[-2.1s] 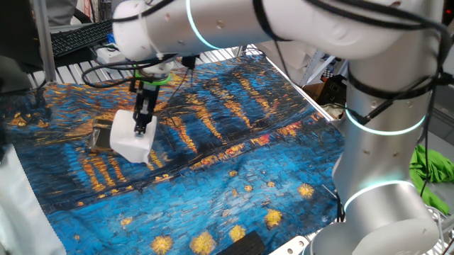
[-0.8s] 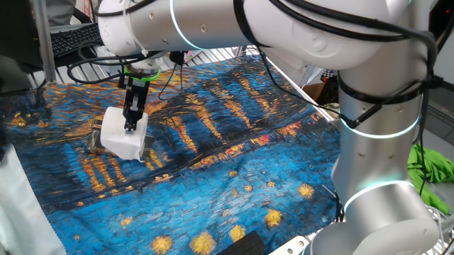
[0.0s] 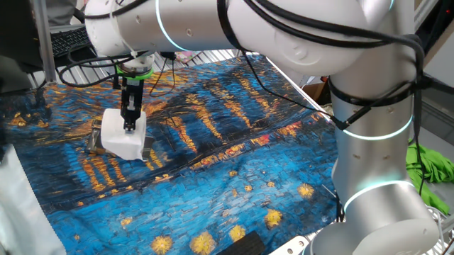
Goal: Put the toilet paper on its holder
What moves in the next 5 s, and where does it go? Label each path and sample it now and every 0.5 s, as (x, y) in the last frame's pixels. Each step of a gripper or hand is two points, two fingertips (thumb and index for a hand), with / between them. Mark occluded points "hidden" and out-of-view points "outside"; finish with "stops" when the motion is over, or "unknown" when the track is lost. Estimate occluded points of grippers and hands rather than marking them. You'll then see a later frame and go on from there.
white toilet paper roll: (123, 133) (126, 133) (124, 133) (121, 134) (116, 135) stops
gripper: (131, 114)/(129, 133) (132, 114)/(132, 134) (131, 114)/(130, 133) (127, 115)/(124, 134) (123, 117)/(119, 138) (122, 117)/(118, 137) (123, 114)/(117, 138) (122, 109)/(118, 134) (121, 101)/(122, 126) (122, 97)/(135, 120) (125, 99)/(153, 117)

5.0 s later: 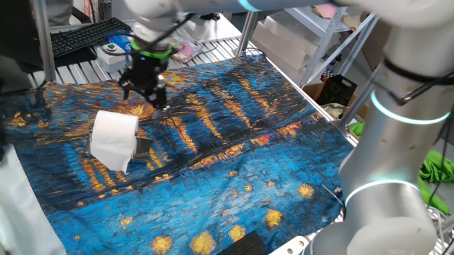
gripper: (125, 99)/(153, 117) (138, 108)/(166, 115) (146, 112)/(173, 112) (152, 111)/(177, 107) (158, 110)/(180, 104) (159, 112)/(178, 106) (165, 112)/(172, 109) (168, 110)/(168, 110) (169, 111)/(169, 111) (172, 110)/(172, 110) (190, 108)/(190, 108)

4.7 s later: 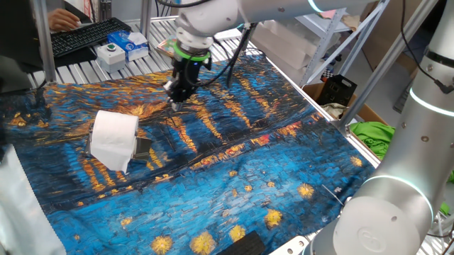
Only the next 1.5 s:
human hand: (75, 19)/(82, 23) (79, 19)/(86, 22) (83, 18)/(91, 21) (85, 18)/(93, 21)
gripper: (176, 109)/(176, 109) (192, 107)/(192, 107) (205, 108)/(205, 108) (208, 107)/(208, 107)

